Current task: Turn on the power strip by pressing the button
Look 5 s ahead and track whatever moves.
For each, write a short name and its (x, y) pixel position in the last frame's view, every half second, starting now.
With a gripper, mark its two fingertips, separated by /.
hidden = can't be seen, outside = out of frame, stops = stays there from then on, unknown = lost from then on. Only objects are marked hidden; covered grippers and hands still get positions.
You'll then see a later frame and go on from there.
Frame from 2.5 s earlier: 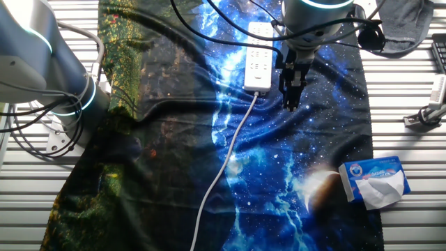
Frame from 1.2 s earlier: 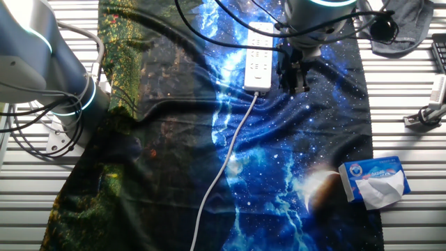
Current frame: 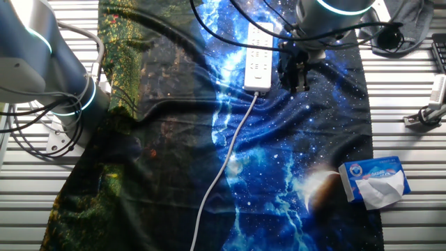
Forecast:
gripper: (282, 86)/(282, 86) (281, 86)/(281, 86) (280, 86)/(280, 86) (280, 87)/(280, 87) (281, 87)/(281, 87) (273, 67)/(273, 67) (268, 61)/(268, 61) (266, 65)/(266, 65) (263, 69)/(263, 69) (261, 73)/(261, 73) (258, 74)/(258, 74)

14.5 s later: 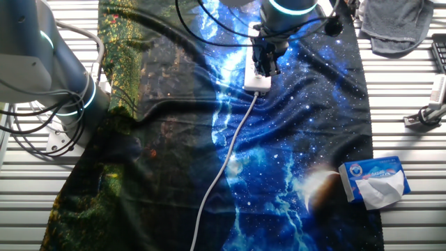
gripper: (258, 72)/(258, 72) (258, 73)/(258, 73) (257, 74)/(259, 77) (257, 71)/(262, 88) (257, 72)/(262, 88) (257, 72)/(262, 88) (257, 72)/(262, 88) (257, 72)/(262, 89) (260, 85)/(264, 96) (260, 85)/(263, 96) (261, 79)/(264, 91)

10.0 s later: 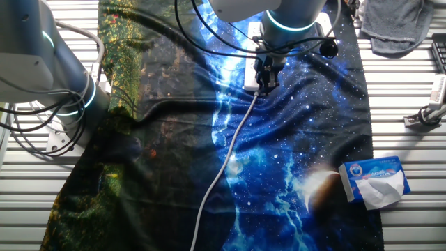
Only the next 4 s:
gripper: (258, 78)/(261, 90) (258, 78)/(261, 90) (258, 75)/(261, 87) (259, 75)/(262, 87) (259, 71)/(262, 82) (261, 70)/(261, 70) (259, 58)/(259, 58) stops

